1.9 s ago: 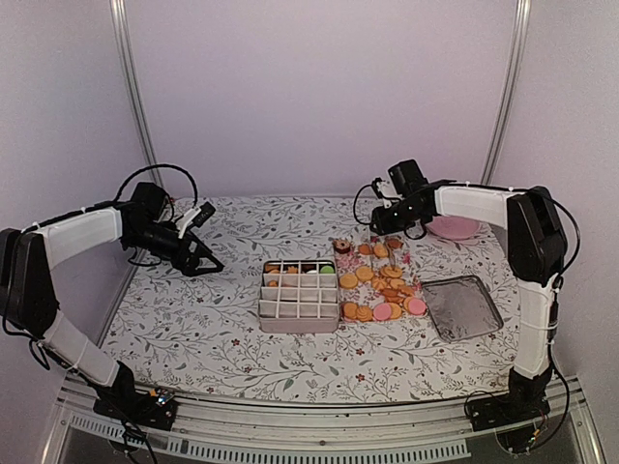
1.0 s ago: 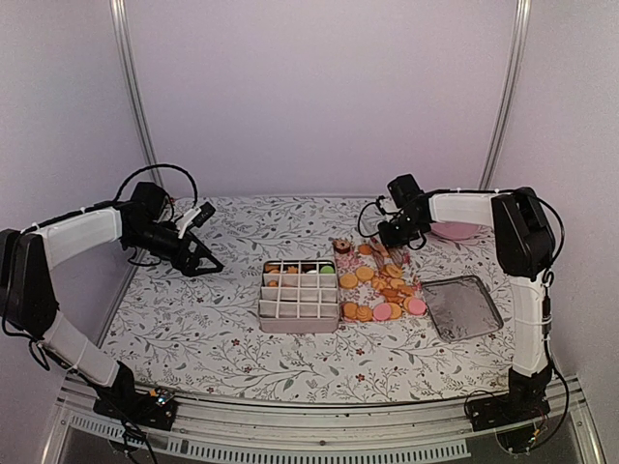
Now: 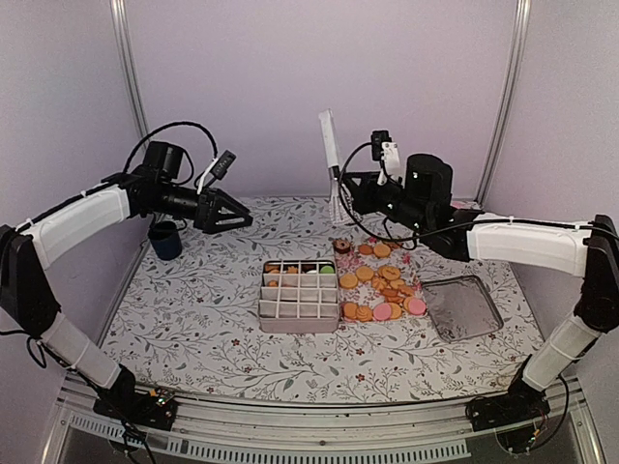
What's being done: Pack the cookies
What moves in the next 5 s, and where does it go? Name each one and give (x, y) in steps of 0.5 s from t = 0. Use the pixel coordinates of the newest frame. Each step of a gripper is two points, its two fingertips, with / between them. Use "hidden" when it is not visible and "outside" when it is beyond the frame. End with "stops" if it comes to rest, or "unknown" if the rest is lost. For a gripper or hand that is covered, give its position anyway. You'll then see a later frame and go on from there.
white-handled metal tongs: (333, 167) (295, 169) (285, 161) (275, 160) (278, 179) (291, 211) (294, 223) (295, 228) (295, 229) (295, 230) (324, 229)
robot's left gripper: (249, 213)/(252, 222) (282, 201)/(274, 200) (281, 208)/(275, 205) (279, 209)/(277, 208) (277, 221)/(277, 221) (275, 266)/(275, 266) (275, 275)/(275, 275) (273, 277)/(273, 277) (273, 278)/(273, 278) (271, 276)/(271, 280) (261, 245)/(264, 271)
robot's right gripper: (347, 176)/(347, 176) (305, 177)/(306, 177) (292, 168)/(292, 168) (281, 171)/(281, 171) (288, 173)/(309, 165) (312, 185)/(316, 165) (299, 211)/(298, 196) (299, 210)/(298, 198) (297, 218)/(297, 210) (294, 220)/(295, 215) (330, 219)/(334, 214)

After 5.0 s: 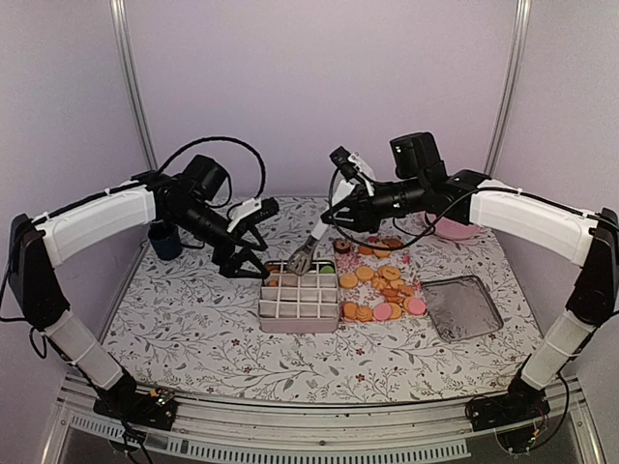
white-handled metal tongs: (321, 228) (389, 249) (397, 265) (399, 272) (402, 267) (398, 274) (397, 271) (392, 267) (389, 271) (396, 266) (377, 212)
pink round cookie: (382, 311) (382, 311) (382, 311) (382, 311) (381, 312) (379, 312) (372, 313) (368, 313) (368, 311) (375, 304) (353, 249)
orange swirl cookie: (364, 313) (364, 313) (364, 313) (364, 313) (364, 313) (362, 313) (355, 313) (355, 313) (354, 313) (350, 311) (349, 310)
robot's left gripper: (266, 249)/(267, 275) (242, 230)/(249, 255) (242, 232)/(250, 256) (243, 232)/(250, 256) (243, 232)/(250, 256) (243, 231)/(250, 256) (243, 231)/(251, 255) (243, 231)/(251, 255) (243, 231)/(251, 255) (243, 231)/(251, 255) (227, 234)/(237, 253)
robot's right gripper: (324, 217)/(328, 212) (387, 240)/(396, 234) (398, 256)/(409, 251) (399, 261)/(410, 257) (403, 256)/(415, 251) (398, 265)/(409, 260) (397, 261)/(406, 258) (393, 257)/(402, 254) (389, 263)/(398, 260) (398, 257)/(405, 255) (376, 196)/(383, 193)

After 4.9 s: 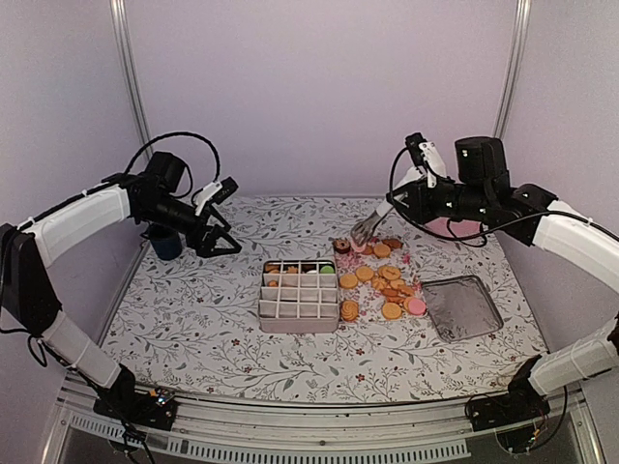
white-handled metal tongs: (384, 208) (323, 241) (320, 238) (324, 237) (337, 224) (366, 228) (391, 231) (399, 240) (396, 249) (392, 253) (381, 258)
pink round cookie: (359, 245) (308, 280) (306, 276) (309, 277) (309, 282) stops
robot's left gripper: (230, 230)/(240, 250) (223, 263)/(234, 279) (223, 269)/(234, 287) (222, 269)/(232, 288) (223, 266)/(232, 286) (221, 264)/(231, 284) (222, 262)/(231, 281) (223, 259)/(232, 279) stops
robot's right gripper: (387, 199)/(394, 196) (319, 233)/(325, 229) (317, 232)/(323, 227) (316, 233)/(324, 226) (322, 225)/(330, 219) (366, 217)/(375, 213) (387, 224)/(397, 220) (393, 231)/(405, 226) (388, 237)/(400, 232) (384, 241)/(396, 235) (373, 248)/(384, 242)

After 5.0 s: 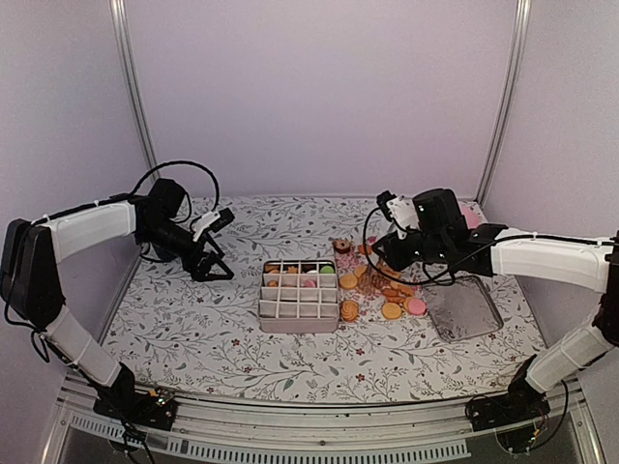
white-handled metal tongs: (381, 258) (382, 260) (379, 257) (380, 246) (368, 239) (347, 237) (348, 237) (349, 238) (344, 234) (342, 235) (338, 237)
small orange cookie: (373, 285) (370, 287) (368, 286) (366, 278) (353, 274) (329, 276) (328, 279) stops
robot's right gripper: (373, 248)/(384, 242) (374, 250)/(388, 243) (371, 250)/(382, 244) (373, 249)/(383, 244) (367, 217)/(377, 212) (343, 228)/(351, 224) (341, 232)/(352, 226) (343, 232)/(354, 225) (338, 225)/(348, 219) (336, 227)/(346, 222) (333, 226)/(342, 221)

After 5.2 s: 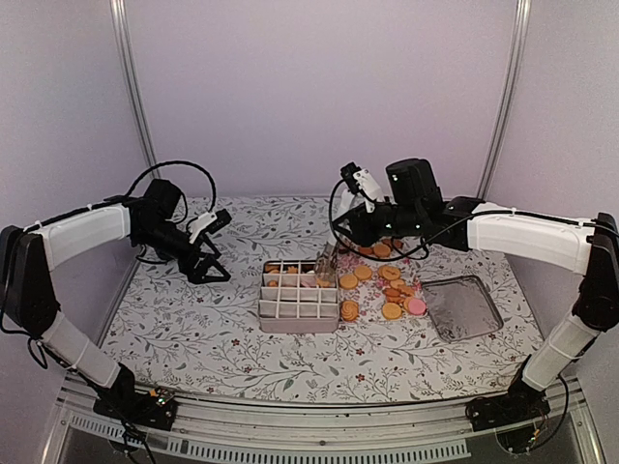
white-handled metal tongs: (337, 238) (338, 239) (343, 235) (348, 230) (360, 249) (366, 269) stops
robot's left gripper: (219, 257)/(228, 278) (219, 259)/(228, 280) (219, 259)/(228, 280) (219, 259)/(228, 280) (224, 262)/(233, 282) (254, 293)/(262, 312) (258, 287)/(266, 303) (257, 292)/(266, 305) (259, 283)/(267, 298) (256, 287)/(266, 301) (255, 288)/(266, 302)
robot's right gripper: (333, 225)/(342, 220) (334, 226)/(343, 221) (320, 225)/(328, 221) (334, 225)/(342, 220) (361, 244)/(371, 238) (363, 259)/(374, 254) (360, 260)/(371, 254) (362, 260)/(373, 254) (363, 257)/(375, 251) (363, 262)/(374, 256) (366, 261)/(377, 256)

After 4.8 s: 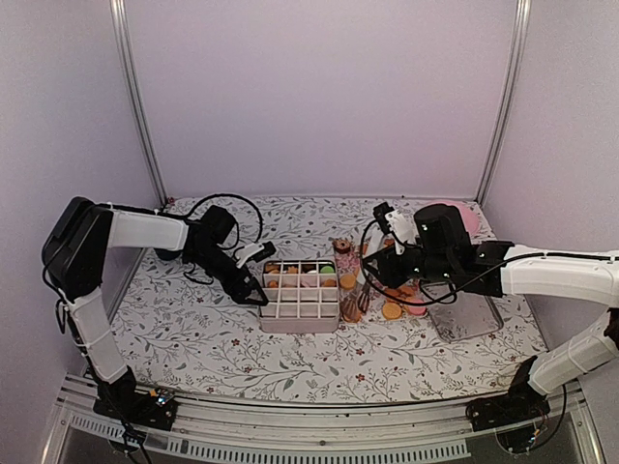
white-handled metal tongs: (365, 272) (370, 269) (366, 272) (372, 267) (371, 255) (328, 234) (285, 245) (282, 249) (286, 246) (291, 242) (348, 232)
orange swirl cookie: (351, 312) (354, 312) (351, 311) (358, 305) (356, 294) (314, 274) (276, 286) (272, 292) (271, 295) stops
robot's left gripper: (255, 288)/(265, 303) (254, 285)/(266, 302) (241, 248)/(252, 265) (235, 248)/(247, 264) (230, 252)/(242, 267) (221, 262)/(234, 276) stops
robot's right gripper: (363, 262)/(374, 256) (370, 259)/(381, 254) (366, 262)/(378, 256) (371, 259)/(379, 254) (371, 245)/(379, 240) (327, 220)/(335, 214) (280, 237)/(287, 230) (279, 241)/(286, 234) (277, 240)/(286, 232) (278, 237)/(287, 229) (360, 227)/(370, 221)

